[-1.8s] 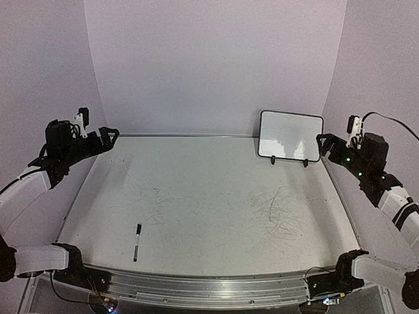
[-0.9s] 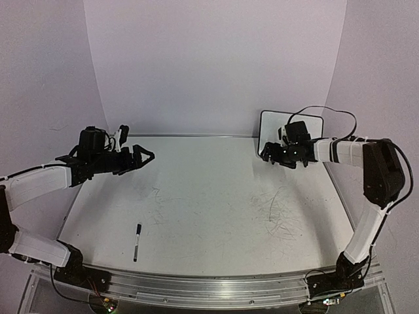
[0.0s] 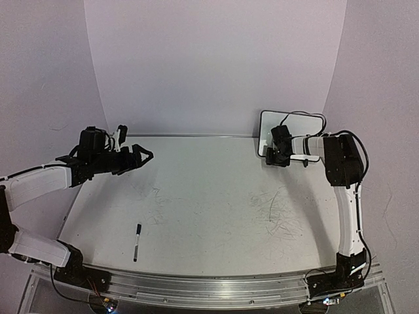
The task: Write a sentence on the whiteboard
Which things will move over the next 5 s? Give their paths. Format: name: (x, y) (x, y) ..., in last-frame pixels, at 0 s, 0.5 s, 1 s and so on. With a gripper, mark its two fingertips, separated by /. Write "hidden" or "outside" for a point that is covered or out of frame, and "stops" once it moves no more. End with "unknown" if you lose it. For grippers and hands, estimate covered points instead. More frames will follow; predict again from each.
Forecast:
black-framed whiteboard: (291, 136) (291, 136) (288, 147) (262, 166) (241, 181) stops
white marker pen: (137, 243) (137, 243) (137, 243) (137, 243) (137, 243) (137, 243) (137, 243) (134, 244) (162, 206) (182, 176) (186, 168)
dark marker cap: (139, 229) (139, 229) (139, 229) (139, 229) (139, 229) (139, 229) (138, 229) (135, 229) (162, 186) (182, 152) (183, 144)
robot's left gripper: (137, 162)/(152, 155) (135, 160)/(151, 154) (135, 160)/(151, 154) (135, 166)/(151, 160) (134, 177)/(150, 171) (139, 212)/(158, 209) (130, 226)/(141, 225) (133, 229)/(136, 229) (161, 193)/(163, 193) (183, 143)/(183, 142) (180, 139)/(180, 138)
robot's right gripper: (269, 161)/(277, 162) (273, 162)/(275, 162) (270, 175)/(272, 175) (237, 210)/(240, 210) (219, 218)/(223, 218) (212, 226)/(233, 223) (214, 214)/(237, 205) (209, 206)/(233, 199) (194, 211)/(215, 205) (185, 192)/(194, 192) (202, 168)/(214, 169)

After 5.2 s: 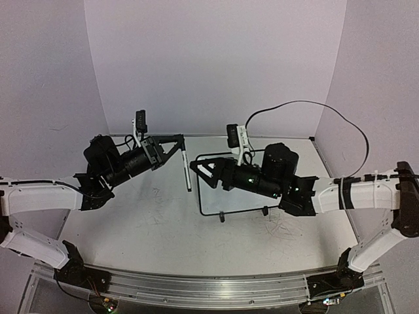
white marker pen: (186, 167) (196, 163) (211, 178) (216, 186) (216, 190) (216, 176) (222, 150) (224, 148) (225, 148) (226, 148) (247, 156)
dark marker cap: (182, 144) (190, 145) (202, 167) (204, 177) (204, 180) (202, 167) (204, 142) (207, 142) (206, 143) (203, 142) (174, 136)
robot's left gripper: (182, 139)/(182, 138) (182, 143)/(184, 140) (182, 163)/(190, 155) (200, 181)/(204, 178) (206, 183)/(208, 182) (205, 179)/(206, 179) (208, 143)/(208, 142) (211, 143)/(211, 142) (210, 144)/(210, 143) (210, 143)/(209, 142) (174, 135)/(173, 133)
robot's right gripper: (191, 165)/(202, 165) (186, 175)/(187, 175) (220, 191)/(222, 189) (219, 198)/(221, 195) (219, 200)/(220, 198) (216, 195)/(236, 179) (227, 162)/(239, 161) (220, 153)/(225, 153) (220, 148)/(221, 148) (220, 147)/(220, 147) (250, 156)/(251, 155)

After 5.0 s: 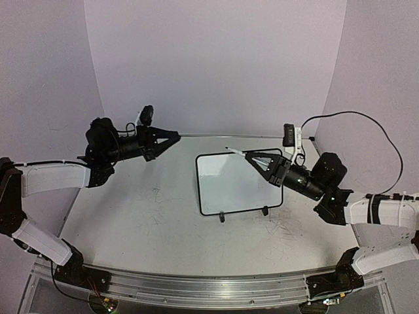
white marker pen: (247, 156) (252, 157) (256, 159) (262, 160) (275, 160) (274, 155) (258, 162) (233, 171) (228, 170) (223, 173) (222, 169)
dark marker cap: (174, 136) hidden hidden hidden (155, 206) stops
robot's left gripper: (179, 137)/(179, 136) (166, 173)/(167, 172) (156, 208)/(159, 208) (151, 207)/(161, 208) (147, 181)/(170, 182) (154, 160)/(171, 156) (172, 165)/(183, 162) (183, 166)/(188, 163) (196, 171)/(200, 169) (200, 171)/(202, 170) (199, 170)/(201, 170)
robot's right gripper: (246, 156)/(246, 156) (262, 158)/(262, 158) (258, 160)/(259, 160) (260, 160)/(261, 160) (271, 162)/(272, 162) (278, 153)/(279, 153) (256, 166)/(257, 165) (229, 170)/(231, 170) (224, 169)/(225, 169) (219, 175)/(221, 174) (218, 167)/(220, 166)

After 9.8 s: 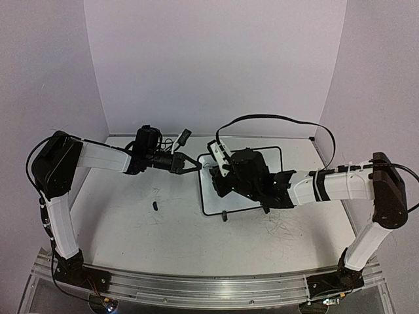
white marker pen: (215, 171) (215, 171) (215, 172) (216, 173) (218, 175) (221, 176) (222, 177) (220, 180) (217, 180) (220, 177) (225, 174)
robot's right gripper: (212, 171)/(214, 170) (212, 171)/(214, 170) (212, 172)/(214, 172) (213, 174)/(214, 173) (216, 174)/(218, 173) (219, 176)/(220, 175) (219, 179)/(220, 178) (217, 181)/(218, 180) (213, 180)/(214, 180) (212, 179)/(214, 178) (223, 174)/(224, 173)

